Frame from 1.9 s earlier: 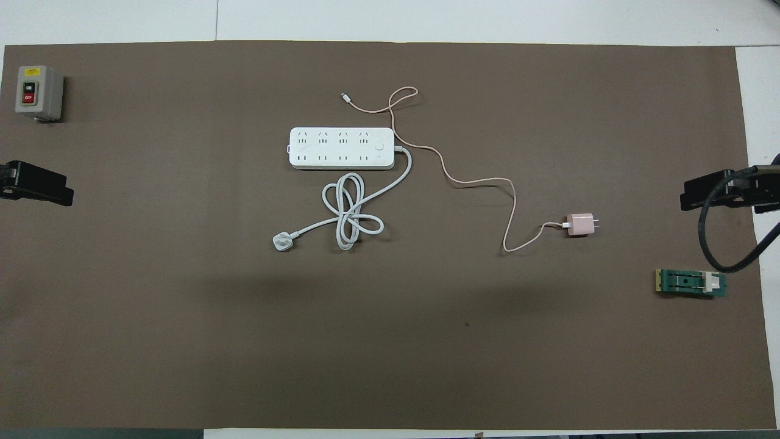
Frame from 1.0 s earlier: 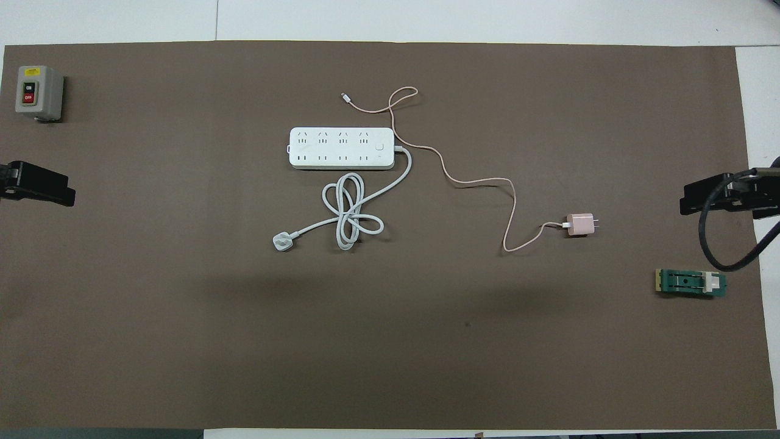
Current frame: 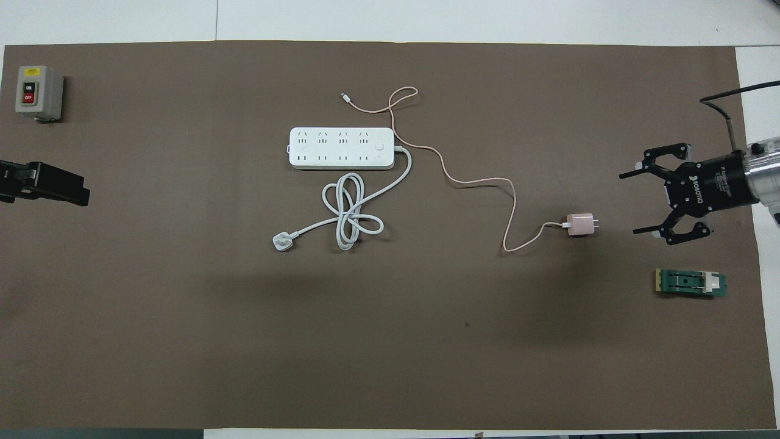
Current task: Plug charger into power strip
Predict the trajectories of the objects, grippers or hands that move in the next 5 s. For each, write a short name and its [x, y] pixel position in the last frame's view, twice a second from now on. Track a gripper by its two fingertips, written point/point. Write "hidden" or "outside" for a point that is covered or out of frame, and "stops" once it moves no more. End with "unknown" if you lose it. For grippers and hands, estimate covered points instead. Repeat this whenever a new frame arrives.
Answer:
pink charger with cable: [580, 224] [580, 224] [580, 224] [580, 224] [580, 225] [580, 225] [587, 204] [551, 165] [455, 141] [361, 154] [330, 176]
robot's left gripper: [80, 197]/[10, 195] [77, 193]/[7, 192] [88, 185]/[20, 183] [134, 168]/[72, 167] [153, 166]/[93, 166] [162, 164]/[103, 164] [164, 159]/[105, 159] [178, 152]/[125, 165] [192, 151]/[159, 161] [226, 143]/[211, 161] [245, 126]/[242, 148]
robot's right gripper: [634, 229]/[621, 178] [593, 232]/[585, 188] [591, 237]/[580, 194] [589, 241]/[578, 199] [586, 242]/[576, 205] [581, 238]/[575, 216] [585, 218]/[579, 195] [550, 182]/[543, 154] [455, 160]/[452, 131] [359, 172]/[360, 143] [329, 196]/[329, 167]

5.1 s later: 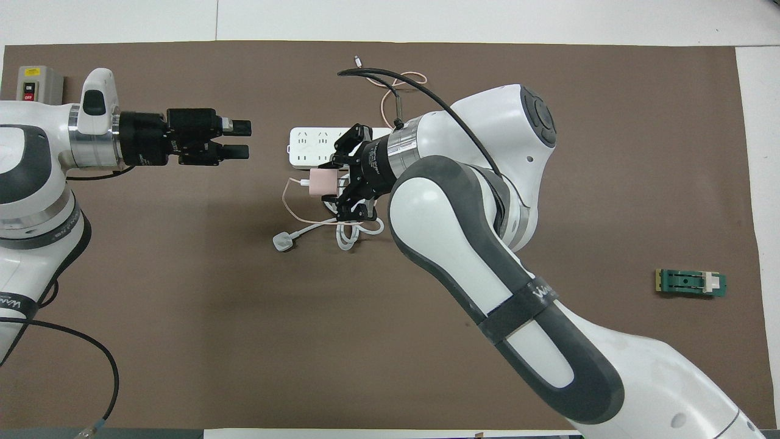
pink charger with cable: [323, 182] [317, 188] [317, 188] [318, 188] [318, 187] [318, 187] [319, 187] [316, 184] [307, 177] [281, 165] [255, 163]
robot's left gripper: [249, 128]/[246, 150] [280, 145]/[281, 161] [295, 168]/[297, 179] [307, 183]/[310, 195] [311, 189]/[316, 201] [313, 188]/[319, 200] [317, 190]/[320, 197] [319, 192]/[321, 196] [318, 191]/[320, 194] [281, 173]/[283, 175] [247, 172]/[244, 170]
robot's right gripper: [325, 199]/[324, 171] [319, 205]/[317, 177] [320, 205]/[318, 176] [320, 204]/[319, 176] [321, 204]/[319, 176] [321, 203]/[320, 175] [321, 203]/[320, 175] [321, 203]/[320, 175] [320, 202]/[319, 174] [351, 189]/[354, 136] [435, 150]/[440, 95]

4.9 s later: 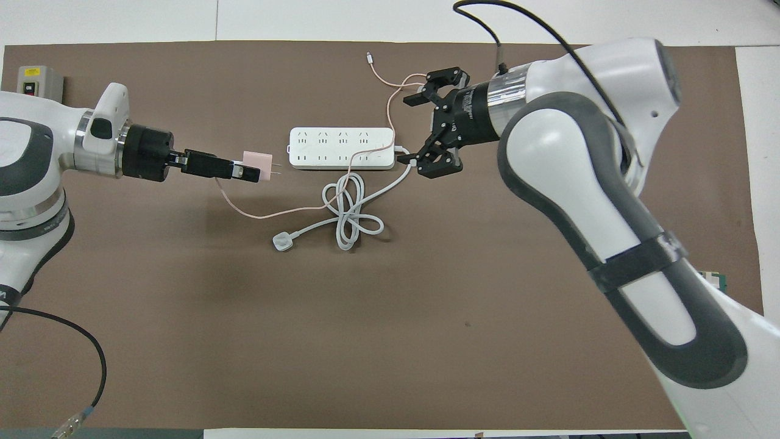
pink charger with cable: [257, 166] [249, 158] [250, 147] [257, 135] [270, 135] hidden hidden hidden hidden hidden hidden
robot's left gripper: [257, 174]/[256, 174] [235, 165]/[229, 161] [255, 159]/[247, 151] [251, 146]/[242, 135] [270, 144]/[263, 131] [268, 149]/[262, 135] [276, 150]/[271, 136] [282, 152]/[278, 138] [286, 149]/[281, 135] [287, 154]/[283, 141] [286, 156]/[282, 143]
robot's right gripper: [403, 157]/[409, 104] [496, 157]/[487, 99] [600, 168]/[558, 127] [704, 178]/[637, 174] [730, 215]/[659, 216] [738, 209]/[667, 208] stops

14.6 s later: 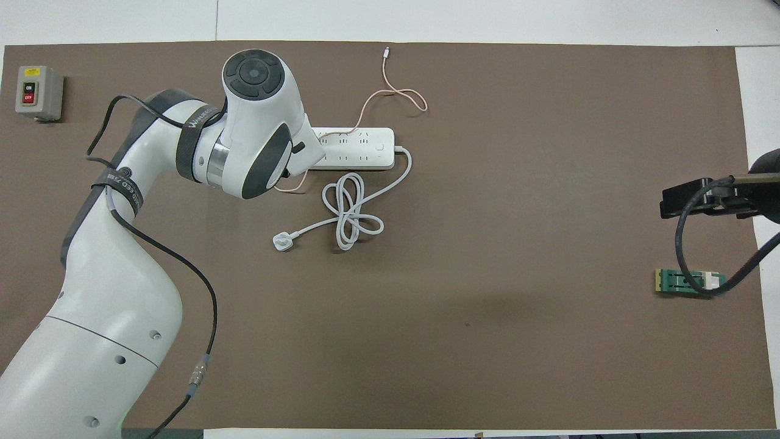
robot's left gripper: [292, 159]/[294, 146] [292, 161]/[293, 148] [292, 161]/[293, 148] [291, 160]/[292, 147] [292, 160]/[292, 147] [292, 160]/[292, 147] [292, 160]/[292, 147] [292, 160]/[293, 146] [310, 158]/[310, 115] [293, 146]/[287, 98] [267, 146]/[249, 96]

